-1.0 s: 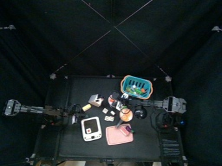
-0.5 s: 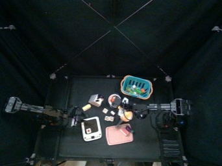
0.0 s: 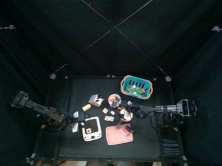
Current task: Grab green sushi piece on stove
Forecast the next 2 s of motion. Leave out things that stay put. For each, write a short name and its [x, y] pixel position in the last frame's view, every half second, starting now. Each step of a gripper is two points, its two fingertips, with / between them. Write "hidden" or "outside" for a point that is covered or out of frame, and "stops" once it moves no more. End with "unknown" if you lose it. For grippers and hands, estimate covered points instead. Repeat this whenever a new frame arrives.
robot's left gripper: [87, 122]/[86, 129] [87, 128]/[86, 136] [88, 127]/[88, 136] [90, 128]/[89, 136] [90, 128]/[89, 136]

